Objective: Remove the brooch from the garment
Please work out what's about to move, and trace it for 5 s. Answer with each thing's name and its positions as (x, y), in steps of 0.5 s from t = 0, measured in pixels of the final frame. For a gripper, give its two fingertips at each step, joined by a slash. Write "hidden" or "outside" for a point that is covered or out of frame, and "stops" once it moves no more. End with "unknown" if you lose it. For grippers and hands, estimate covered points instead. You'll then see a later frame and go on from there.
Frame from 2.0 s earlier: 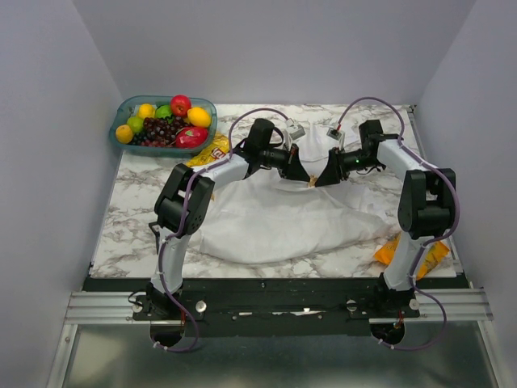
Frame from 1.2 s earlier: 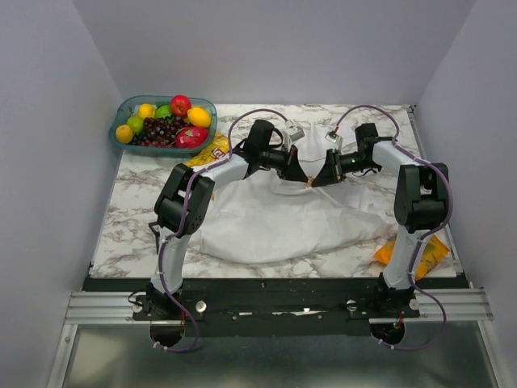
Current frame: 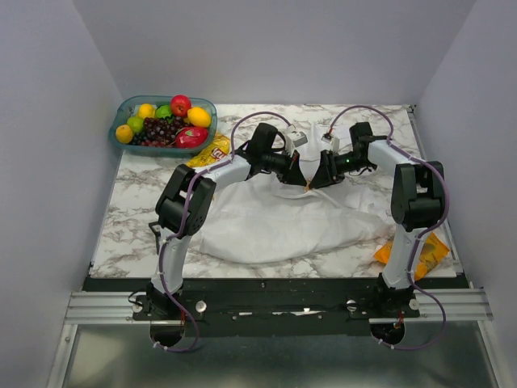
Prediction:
gold leaf-shaped brooch: (308, 188) (311, 191) (311, 189) (307, 179) (293, 161) (276, 144) (275, 129) (278, 133) (277, 145) (280, 139) (281, 137)
robot's left gripper: (307, 184)/(307, 184) (309, 188)/(309, 188) (309, 188)/(309, 188) (303, 176)/(303, 176) (291, 159)/(291, 159) (272, 137)/(272, 137) (270, 133)/(270, 133) (274, 132)/(274, 132) (272, 144)/(272, 144) (276, 136)/(276, 136) (277, 134)/(277, 134)
robot's right gripper: (309, 186)/(314, 187) (310, 186)/(315, 183) (313, 189)/(318, 185) (322, 194)/(328, 191) (338, 198)/(343, 197) (360, 171)/(369, 165) (344, 123)/(354, 116) (327, 112)/(334, 103) (294, 136)/(300, 124) (286, 156)/(291, 144) (287, 155)/(293, 143)

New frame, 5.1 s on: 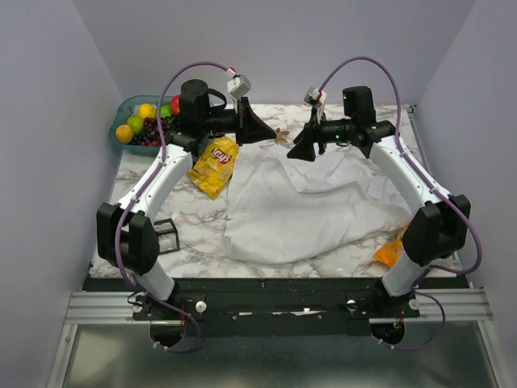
robot's left gripper: (277, 134)/(277, 134) (277, 133)/(277, 133) (280, 138)/(280, 138) (282, 139)/(282, 139) (284, 142)/(284, 142) (285, 137)/(285, 137) stops
robot's right gripper: (287, 155)/(293, 142) (285, 152)/(291, 141) (285, 151)/(290, 139) (285, 150)/(290, 137) (285, 150)/(290, 137) (285, 150)/(288, 135) (292, 152)/(294, 135) (290, 147)/(292, 138) (289, 144)/(291, 138) (294, 141)/(295, 135) (295, 140)/(297, 133)

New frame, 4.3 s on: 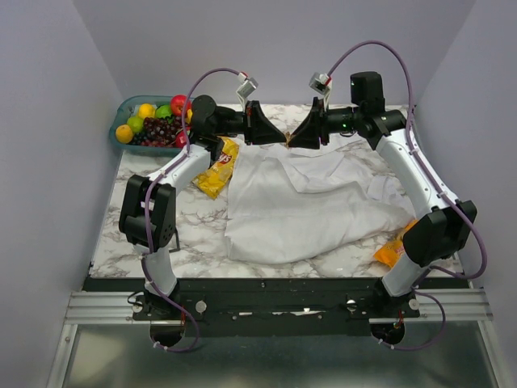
robot's right gripper: (289, 144)/(290, 137) (296, 139)/(298, 133) (294, 140)/(296, 133) (292, 141)/(295, 134) (292, 142)/(294, 135) (291, 142)/(294, 135) (292, 140)/(296, 132) (295, 135)/(299, 126) (297, 139)/(299, 129) (294, 140)/(295, 132) (291, 141)/(292, 135)

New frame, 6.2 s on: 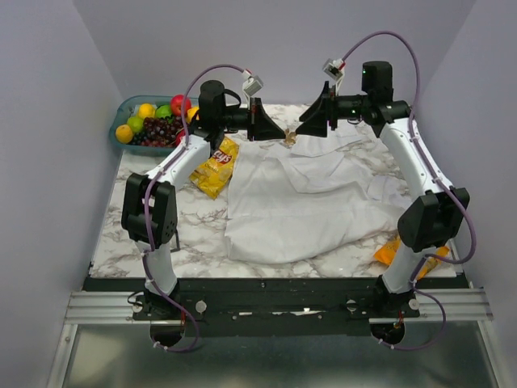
gold leaf-shaped brooch: (290, 137) (258, 150) (186, 208) (168, 233) (166, 232) (166, 232) (166, 234) hidden hidden hidden hidden
robot's left gripper: (285, 134)/(285, 134) (254, 148)/(254, 148) (179, 203)/(179, 203) (170, 233)/(170, 233) (164, 229)/(164, 229) (164, 229)/(164, 229) (167, 234)/(167, 234) (165, 231)/(165, 231) (163, 231)/(163, 233) (164, 238)/(165, 242) (165, 240)/(167, 245)
robot's right gripper: (296, 131)/(298, 120) (306, 149)/(315, 135) (309, 165)/(318, 151) (307, 162)/(317, 149) stops

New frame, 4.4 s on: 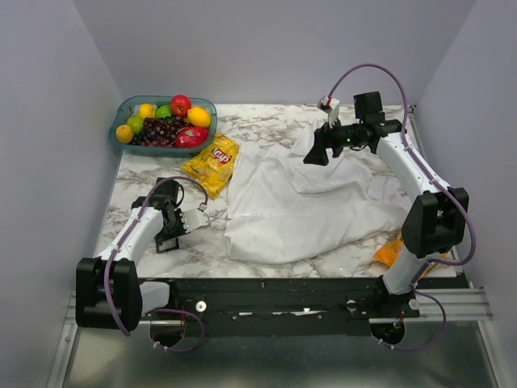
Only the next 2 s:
robot's left gripper: (164, 237)/(165, 240) (165, 240)/(166, 245) (167, 240)/(169, 247) (179, 235)/(181, 244) (211, 190)/(217, 203)
robot's right gripper: (304, 160)/(314, 148) (304, 160)/(314, 148) (304, 161)/(314, 149) (305, 162)/(315, 150) (320, 134)/(342, 124)

